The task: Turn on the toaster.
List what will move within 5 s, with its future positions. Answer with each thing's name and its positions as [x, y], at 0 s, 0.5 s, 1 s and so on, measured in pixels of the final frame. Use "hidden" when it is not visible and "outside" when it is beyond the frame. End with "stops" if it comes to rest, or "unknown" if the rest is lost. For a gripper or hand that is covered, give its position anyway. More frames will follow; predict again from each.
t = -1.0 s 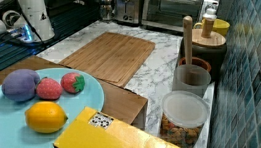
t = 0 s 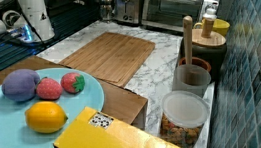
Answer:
black toaster lever: [126, 1] [126, 1] [126, 1] [126, 1] [126, 1] [126, 1] [126, 1] [126, 1] [126, 1] [125, 4] [124, 7]

